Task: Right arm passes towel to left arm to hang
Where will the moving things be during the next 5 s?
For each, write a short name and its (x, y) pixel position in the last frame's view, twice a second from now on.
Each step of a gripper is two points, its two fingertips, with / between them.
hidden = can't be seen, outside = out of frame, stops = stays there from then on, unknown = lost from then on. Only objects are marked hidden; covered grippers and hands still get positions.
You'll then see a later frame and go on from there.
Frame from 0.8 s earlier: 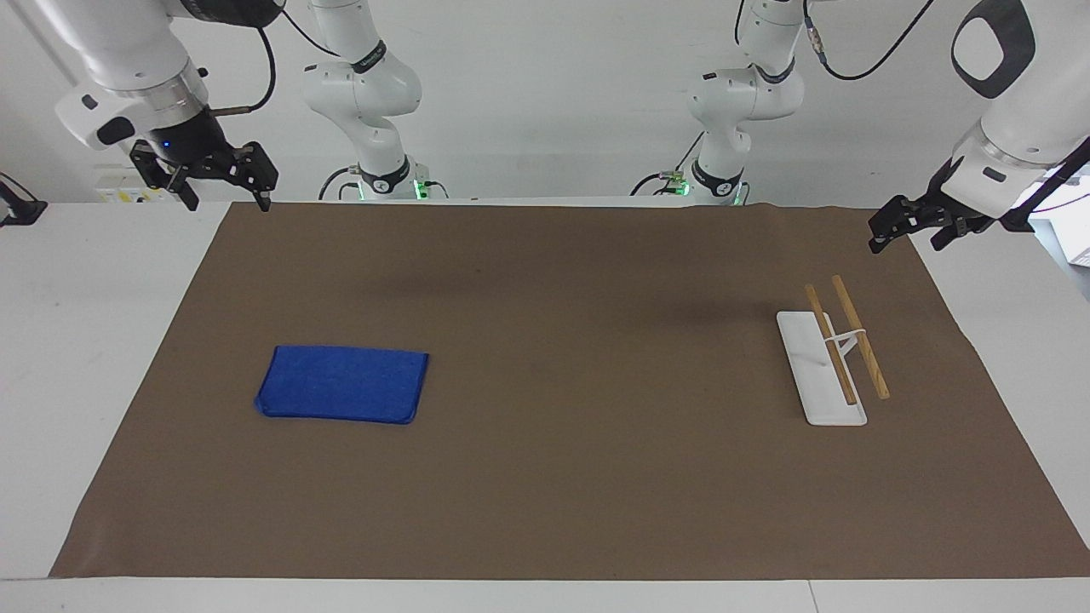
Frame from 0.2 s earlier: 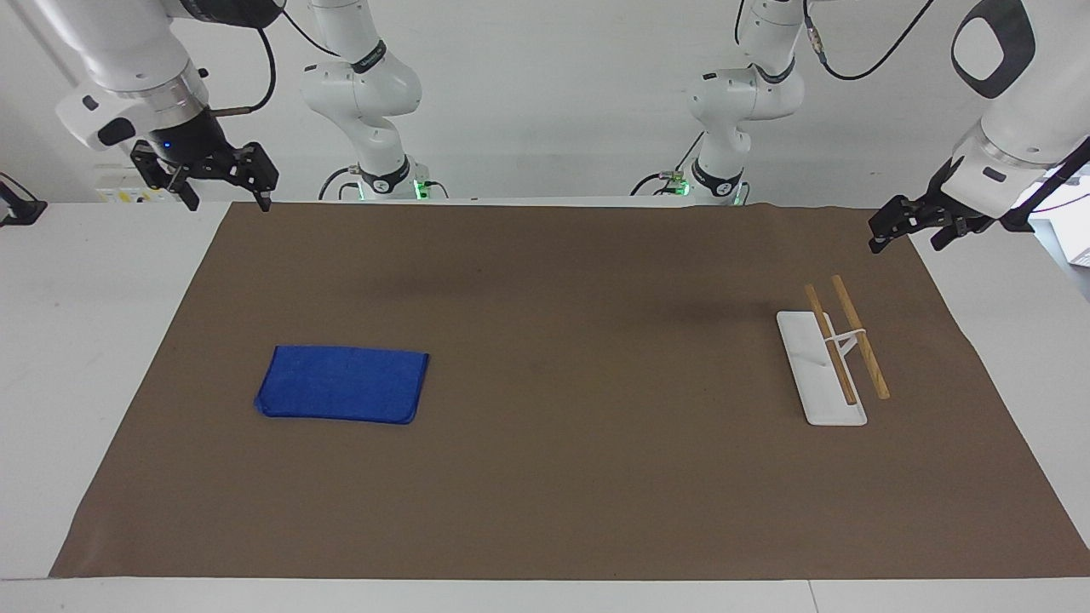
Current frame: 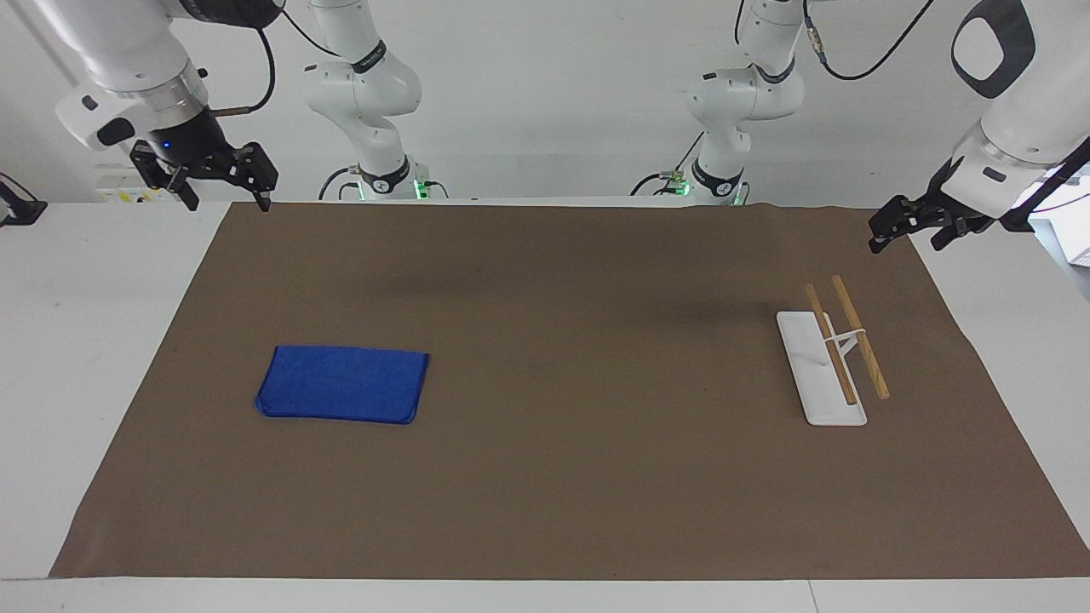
blue towel: (342, 383) (342, 383) (342, 383) (342, 383) (342, 383) (345, 382) (383, 355) (482, 324) (586, 303) (625, 300) (623, 301)
robot's left gripper: (877, 248)/(935, 245) (877, 248)/(935, 245) (877, 248)/(935, 245) (877, 248)/(935, 245) (877, 248)/(935, 245) (877, 248)/(935, 245) (876, 246)/(933, 243) (855, 235)/(907, 227) (724, 264)/(764, 245) (690, 273)/(706, 241) (680, 303)/(682, 266)
robot's right gripper: (196, 206)/(262, 207) (232, 280)/(295, 278) (322, 383)/(373, 379) (317, 380)/(364, 379) (325, 379)/(358, 378) (340, 379)/(344, 379) (365, 350)/(369, 350) (471, 306)/(474, 307) (576, 295)/(578, 297) (615, 291)/(617, 293) (613, 292)/(615, 294)

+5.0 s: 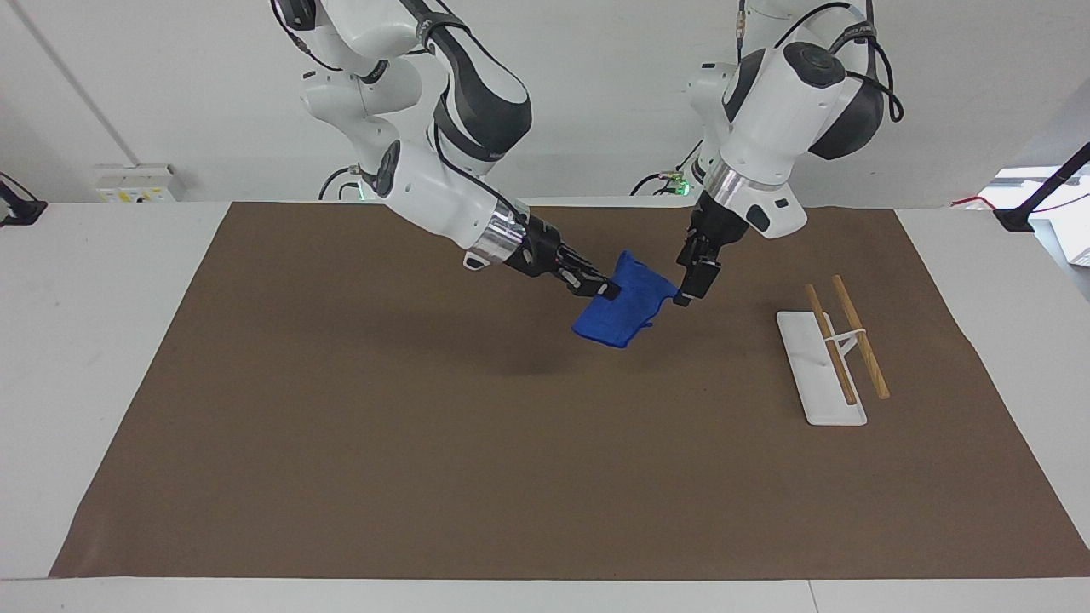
blue towel: (623, 301) (622, 301) (620, 302) (623, 302) (628, 301) (648, 307) (702, 317) (810, 321) (855, 332) (867, 349) (843, 366)
robot's left gripper: (680, 303)/(682, 266) (673, 324)/(676, 292) (662, 320)/(666, 292) (656, 322)/(661, 298) (658, 312)/(658, 311) (662, 304)/(663, 303) (719, 279)/(720, 278) (834, 293)/(835, 292) (919, 316)/(919, 315) (939, 331)/(940, 328) (944, 326)/(948, 299)
robot's right gripper: (613, 292)/(615, 294) (612, 293)/(614, 295) (612, 293)/(614, 295) (615, 291)/(616, 294) (615, 291)/(617, 293) (600, 289)/(614, 303) (459, 325)/(503, 335) (239, 281)/(305, 285) (182, 217)/(253, 225) (197, 215)/(264, 220) (200, 201)/(267, 206)

